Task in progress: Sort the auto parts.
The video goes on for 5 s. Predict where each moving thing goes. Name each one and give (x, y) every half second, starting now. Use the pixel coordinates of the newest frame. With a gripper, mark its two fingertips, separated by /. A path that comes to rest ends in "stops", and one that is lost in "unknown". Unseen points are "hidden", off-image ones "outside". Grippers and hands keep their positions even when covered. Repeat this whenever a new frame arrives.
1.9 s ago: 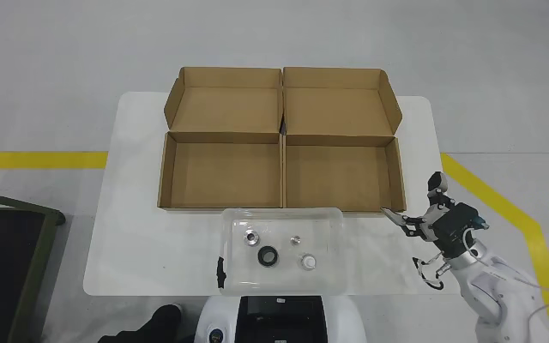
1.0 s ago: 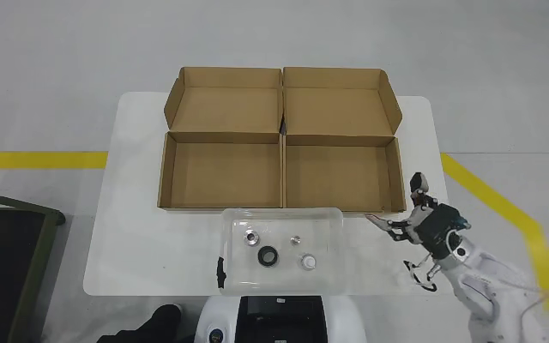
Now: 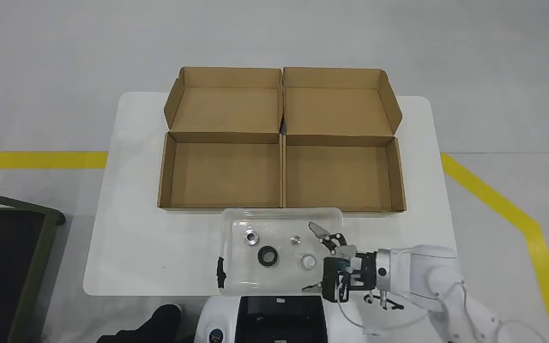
small white bottle: (308, 262) (308, 262) (308, 261) (308, 260) (306, 256) (298, 244) (291, 223) (297, 192) (315, 165) (325, 146) (309, 158)
robot's right gripper: (303, 291)/(308, 225) (311, 290)/(313, 227) (307, 274)/(308, 238) (304, 269)/(304, 247) (304, 265)/(304, 245) (294, 260)/(296, 237) (284, 233)/(289, 209) (290, 200)/(298, 172) (324, 157)/(335, 129) (321, 157)/(333, 127) (300, 166)/(310, 144)

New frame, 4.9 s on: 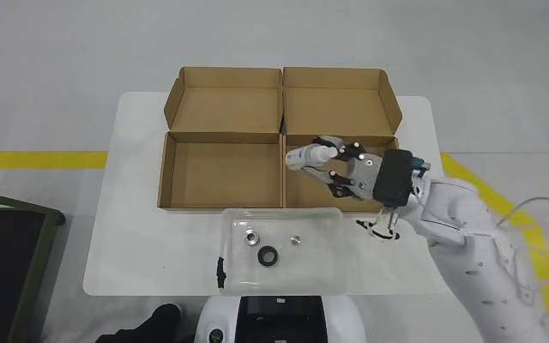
small white bottle: (310, 157) (305, 162) (305, 165) (304, 169) (306, 173) (310, 178) stops
robot's right gripper: (303, 165)/(313, 141) (298, 168)/(306, 150) (298, 170)/(306, 155) (297, 172)/(304, 158) (297, 179)/(308, 158) (300, 189)/(324, 140) (291, 237)/(305, 174) (289, 279)/(291, 215) (291, 272)/(293, 217) (292, 258)/(295, 221) (291, 245)/(292, 231)

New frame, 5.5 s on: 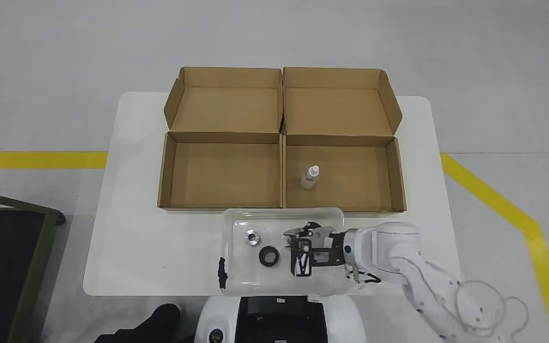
small metal fitting with tan end: (290, 240) (287, 236) (295, 203) (313, 171) (312, 162) (295, 179) (311, 184) (337, 178) (336, 176) (334, 175) (331, 178)
robot's right gripper: (286, 244)/(287, 234) (283, 240)/(284, 229) (286, 220)/(288, 206) (318, 170)/(324, 152) (314, 163)/(321, 144) (293, 184)/(296, 169) (310, 187)/(313, 176) (329, 178)/(333, 169) (332, 173)/(336, 165) (326, 176)/(330, 169) (322, 183)/(332, 164)

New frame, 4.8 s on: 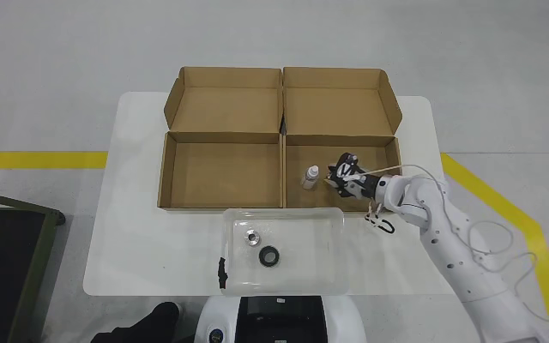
black cylindrical bushing: (269, 256) (269, 256) (269, 256) (269, 256) (269, 256) (269, 256) (267, 257) (265, 257) (262, 254) (258, 247) (261, 213)
robot's right gripper: (325, 178)/(328, 170) (321, 189)/(344, 147) (311, 217)/(333, 160) (284, 267)/(292, 204) (275, 281)/(275, 220) (271, 281)/(270, 225) (267, 274)/(266, 234) (261, 269)/(261, 244) (259, 267)/(258, 239) (253, 265)/(253, 234) (253, 230)/(257, 194)

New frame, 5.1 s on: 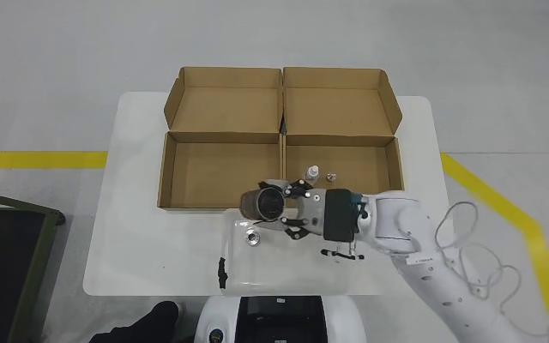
black cylindrical bushing: (262, 205) (285, 161) (302, 141) (275, 159) (238, 182) (220, 179) (214, 177) (217, 178) (222, 181) stops
robot's right gripper: (255, 221)/(260, 184) (276, 179)/(287, 138) (302, 154)/(318, 111) (262, 175)/(273, 138) (229, 196)/(236, 167) (213, 190)/(219, 165) (206, 189)/(212, 166) (212, 189)/(218, 168) (210, 199)/(222, 155) (207, 214)/(214, 154) (236, 254)/(237, 190)

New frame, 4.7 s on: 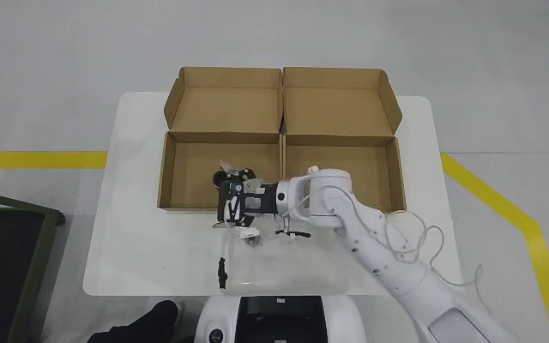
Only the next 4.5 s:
silver flanged metal sleeve: (253, 238) hidden (253, 238) (253, 238) (250, 240) (243, 239) (245, 216) (249, 187) (254, 159) (257, 149)
robot's right gripper: (216, 229)/(221, 165) (246, 263)/(244, 200) (251, 273)/(247, 217) (250, 256)/(249, 220) (246, 246)/(245, 231) (238, 249)/(238, 232) (230, 230)/(232, 210) (232, 210)/(236, 186) (246, 168)/(254, 142) (256, 151)/(265, 126)

